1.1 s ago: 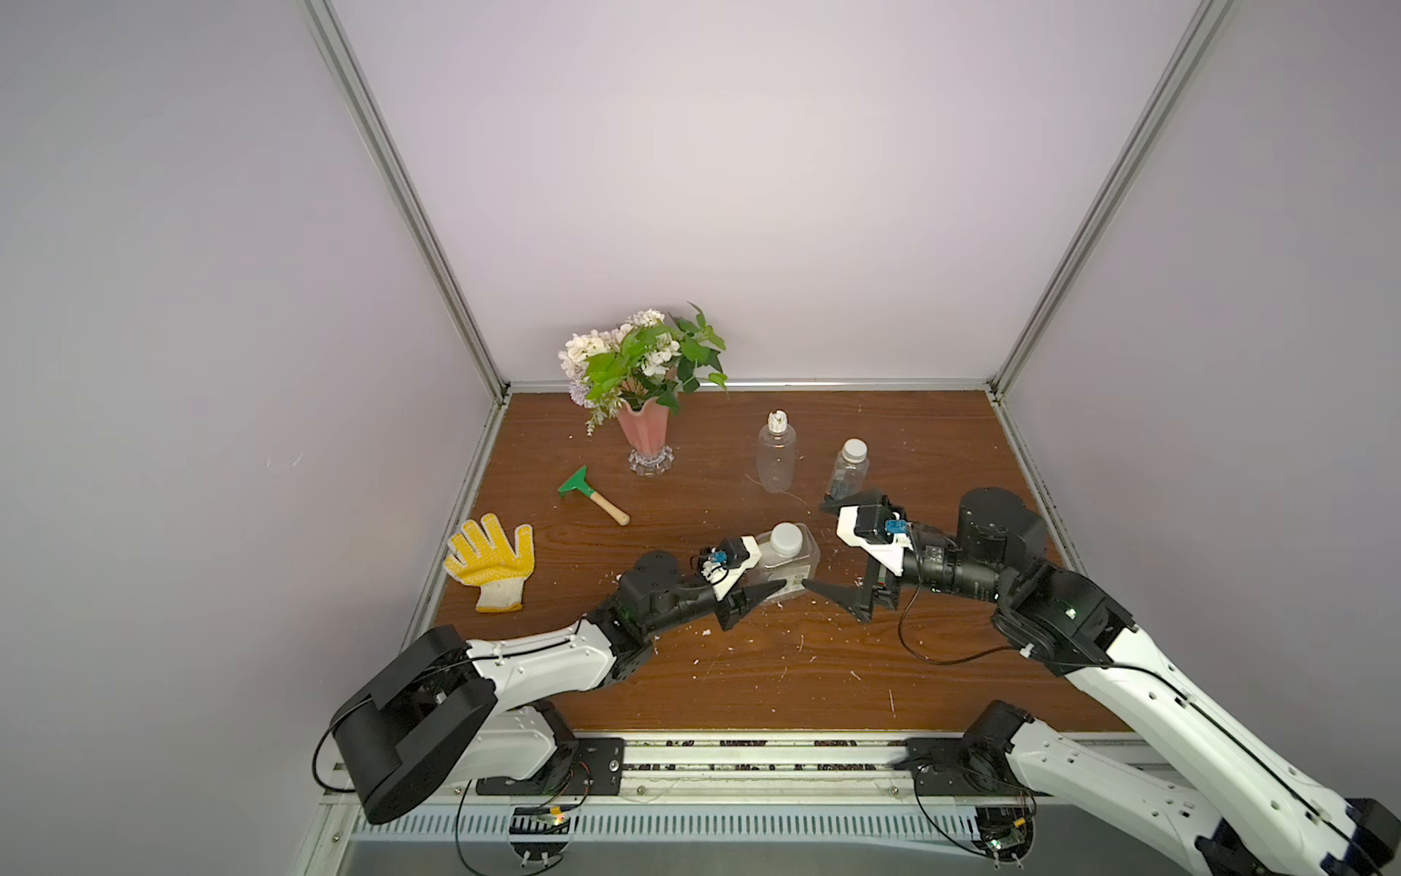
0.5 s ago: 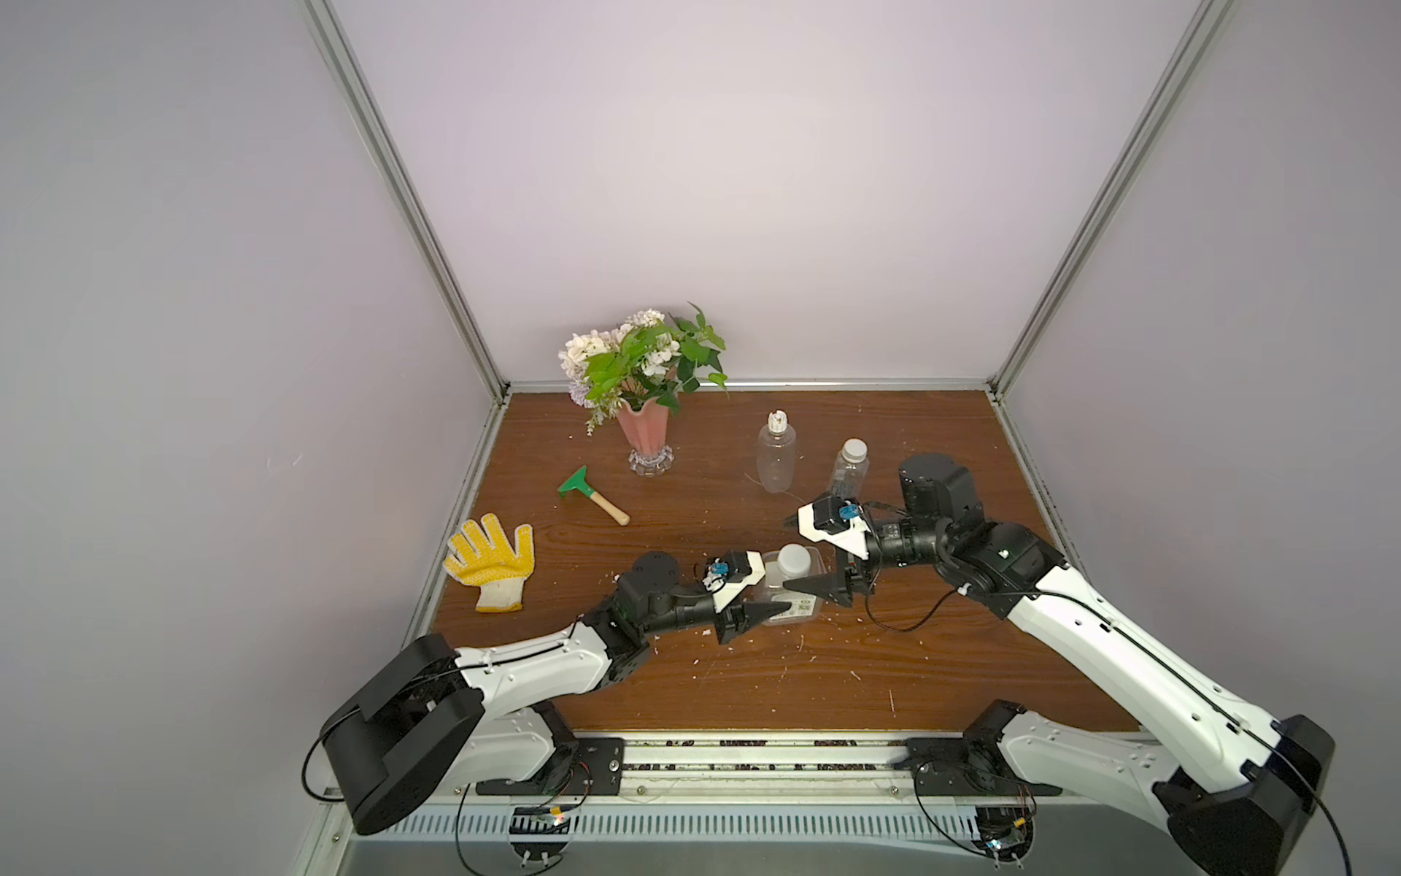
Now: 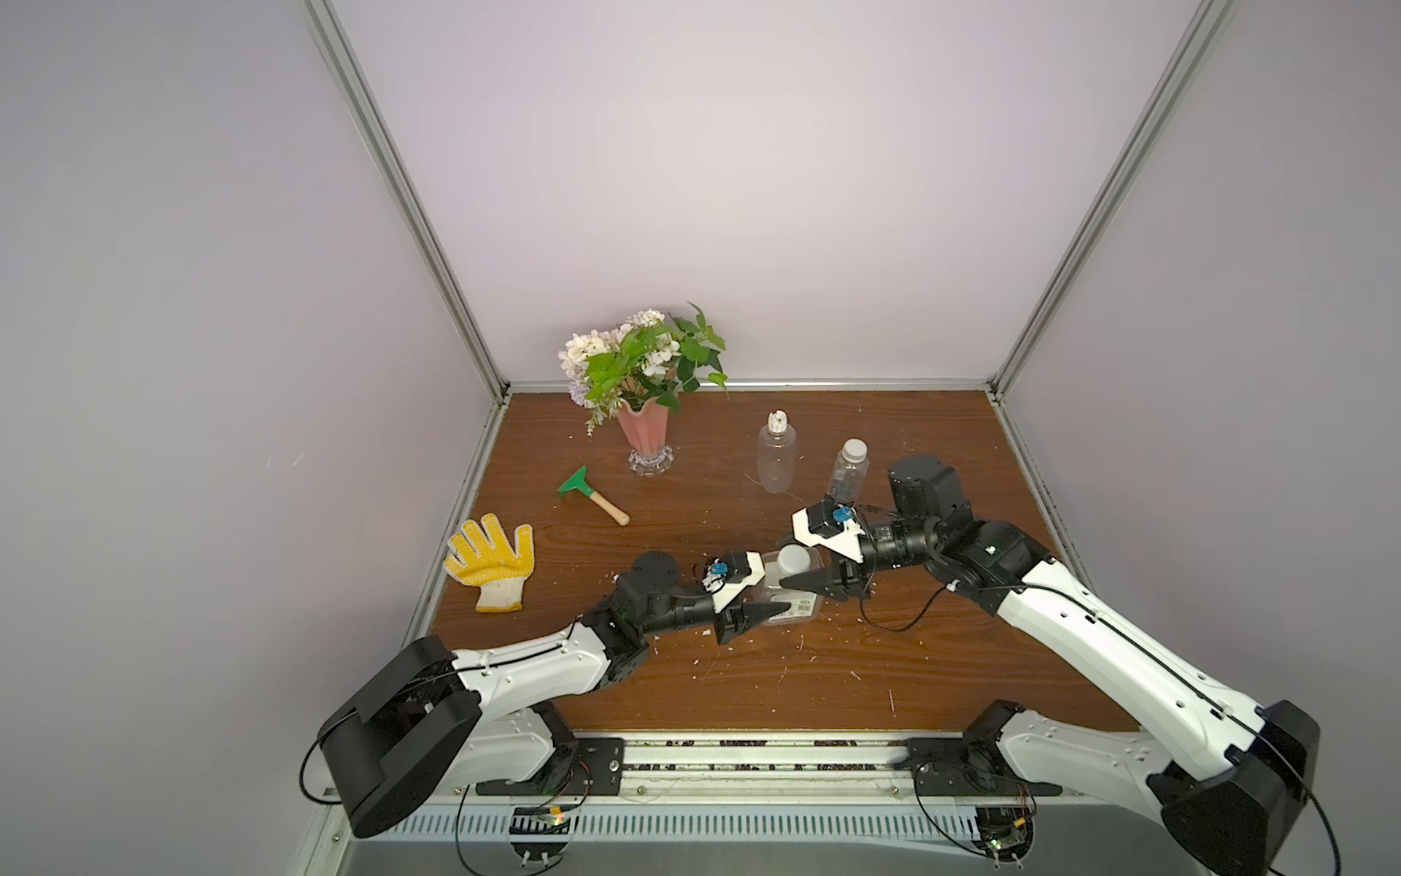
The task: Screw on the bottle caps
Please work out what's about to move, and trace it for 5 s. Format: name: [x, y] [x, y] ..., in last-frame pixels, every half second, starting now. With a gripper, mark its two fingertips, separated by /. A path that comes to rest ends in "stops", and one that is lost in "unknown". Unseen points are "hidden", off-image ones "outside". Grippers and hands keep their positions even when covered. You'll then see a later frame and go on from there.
square clear bottle with white cap: [788, 585] [788, 583] [788, 581] [788, 578] [788, 575] [789, 570] [789, 563] [790, 557] stops
robot's left gripper: [779, 577]/[787, 603] [778, 576]/[786, 603] [778, 576]/[786, 603] [776, 575]/[785, 601] [771, 567]/[782, 591] [770, 556]/[786, 588] [747, 546]/[775, 594] [715, 533]/[757, 579] [713, 533]/[756, 577] [674, 514]/[726, 544] [558, 517]/[621, 509]
robot's right gripper: [781, 583]/[777, 544] [781, 585]/[778, 546] [784, 583]/[781, 544] [783, 577]/[781, 549] [782, 561]/[789, 537] [785, 553]/[796, 531] [794, 537]/[808, 520] [777, 530]/[790, 512] [777, 540]/[790, 521] [810, 512]/[853, 471] [919, 537]/[977, 539]

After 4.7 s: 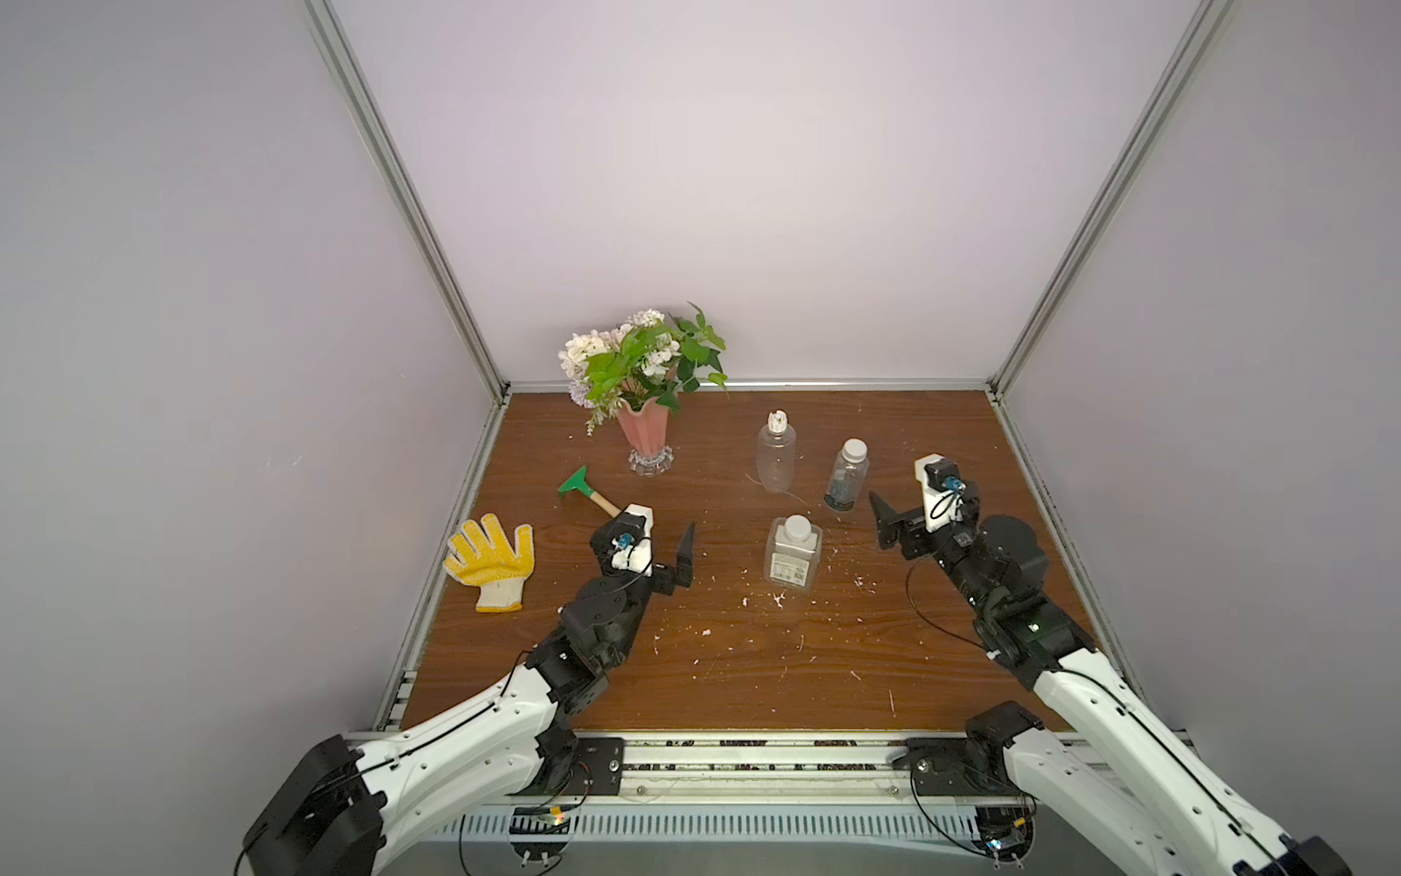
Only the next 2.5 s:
robot's left gripper: [630, 509]/[690, 523] [527, 532]/[589, 515] [533, 551]/[593, 542] [565, 520]/[621, 525] [539, 500]/[594, 495] [545, 505]/[599, 502]
robot's right gripper: [868, 495]/[925, 472] [920, 542]/[977, 546] [901, 523]/[954, 519] [906, 505]/[958, 503] stops

